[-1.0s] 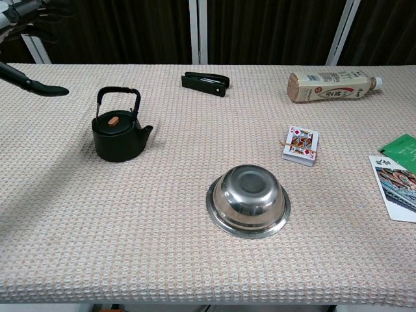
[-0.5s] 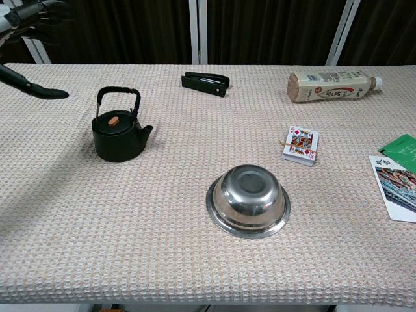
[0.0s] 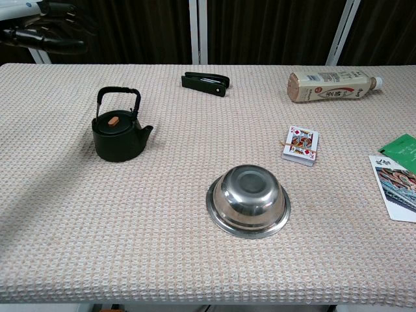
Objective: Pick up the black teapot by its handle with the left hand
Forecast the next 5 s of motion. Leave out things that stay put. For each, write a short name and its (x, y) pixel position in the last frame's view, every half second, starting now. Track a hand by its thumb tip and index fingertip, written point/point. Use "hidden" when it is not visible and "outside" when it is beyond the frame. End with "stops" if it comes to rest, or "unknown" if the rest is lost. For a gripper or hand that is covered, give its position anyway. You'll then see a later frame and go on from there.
black teapot: (120, 130) (120, 130) (120, 130) (120, 130) (120, 130) (121, 131) (121, 132) (120, 133) (121, 134) (121, 129) (117, 92)
left robot hand: (87, 47)/(98, 31) (124, 22)/(106, 72) (140, 47)/(124, 82) (148, 66)/(124, 99) (155, 69)/(127, 104) (155, 70)/(122, 107) (153, 75)/(116, 113) (149, 79)/(108, 119) (146, 73)/(101, 112) (144, 61)/(99, 99) (145, 32)/(99, 52)

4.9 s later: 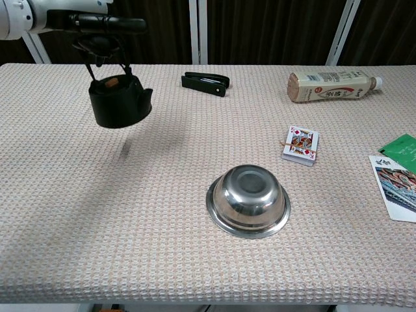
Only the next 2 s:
black teapot: (118, 95) (114, 78) (117, 81) (114, 80) (105, 73)
left robot hand: (146, 26)/(99, 56) (139, 58)/(98, 36) (140, 61)/(99, 40) (139, 47)/(96, 40) (127, 54)/(92, 38)

